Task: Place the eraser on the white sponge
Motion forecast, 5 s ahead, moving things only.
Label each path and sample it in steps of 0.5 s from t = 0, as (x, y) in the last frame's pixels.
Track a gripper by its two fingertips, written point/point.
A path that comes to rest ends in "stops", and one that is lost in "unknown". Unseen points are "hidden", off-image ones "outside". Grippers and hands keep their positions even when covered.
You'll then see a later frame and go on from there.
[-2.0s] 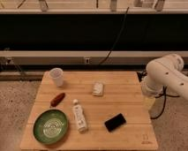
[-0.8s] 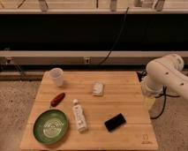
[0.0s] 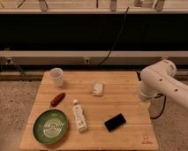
robot's right gripper: (141, 113)/(135, 91) (140, 115)/(133, 94) (139, 119)/(130, 98) (135, 124)/(125, 103) (131, 128)/(120, 107) (127, 131)/(116, 111) (125, 132)/(112, 112) (123, 132)/(110, 113) (121, 132)/(108, 114) (120, 132)/(107, 114) (120, 132)/(106, 115)

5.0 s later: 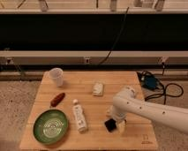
black rectangular eraser: (115, 122) (115, 122) (115, 122) (114, 121) (115, 118) (116, 116) (117, 111) (117, 105) (116, 100) (113, 96) (111, 92)
robot's right gripper: (120, 132)/(106, 115) (119, 132)/(106, 115) (116, 129)/(108, 119) (113, 125)/(111, 123) (113, 121)/(112, 120) (114, 118)/(113, 116) (115, 114)/(113, 112) (114, 106)/(113, 105) (113, 102)/(111, 101) (111, 98)/(109, 97) (108, 94)/(107, 93)

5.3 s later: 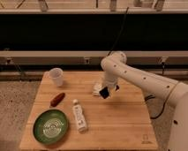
black rectangular eraser: (109, 90) (107, 86) (106, 84) (105, 83) stops
robot's right gripper: (107, 93)/(106, 92) (105, 89)/(104, 88) (104, 87)/(102, 86) stops

